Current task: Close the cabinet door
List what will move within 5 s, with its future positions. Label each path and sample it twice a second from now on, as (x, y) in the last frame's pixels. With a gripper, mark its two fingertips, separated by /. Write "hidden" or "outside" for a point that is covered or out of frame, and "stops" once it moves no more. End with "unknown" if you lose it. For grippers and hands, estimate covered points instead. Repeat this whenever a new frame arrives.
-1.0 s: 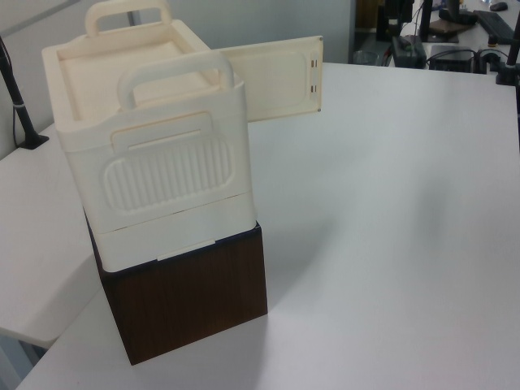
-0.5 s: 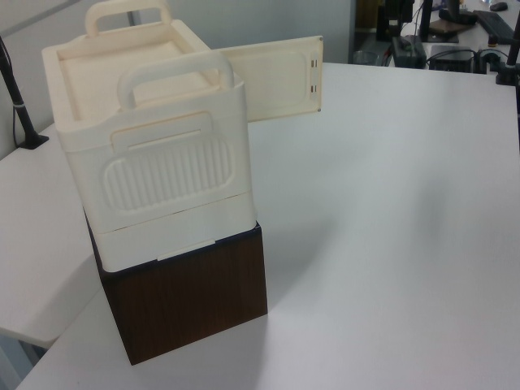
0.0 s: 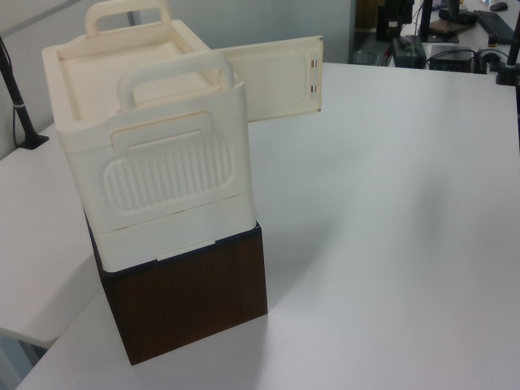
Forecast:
gripper: (408, 24)/(396, 38) (407, 24)/(397, 38) (407, 25)/(397, 39) (407, 26)/(397, 40) (407, 26)/(397, 39) (405, 29)/(396, 42) (384, 41)/(377, 51) (361, 47)/(361, 47) (332, 59)/(332, 59) (299, 63)/(299, 63) (289, 86)/(289, 86)

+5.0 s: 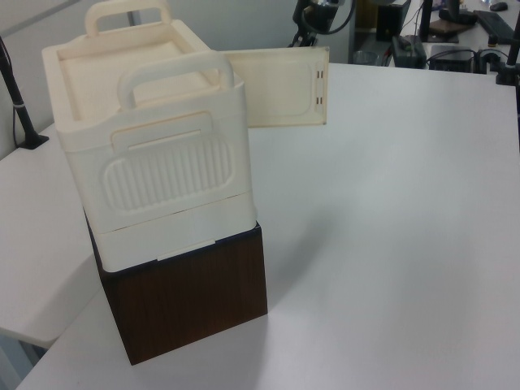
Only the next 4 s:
cream cabinet door: (263, 89) (256, 104) (234, 117) (226, 119) hidden hidden hidden hidden hidden
gripper: (289, 86)/(289, 86) (281, 112)/(280, 112) (254, 144)/(253, 146) (242, 144)/(242, 146) (225, 132)/(224, 134) (228, 130)/(227, 132) (303, 97)/(302, 99) (381, 48)/(376, 53) (403, 42)/(390, 54)

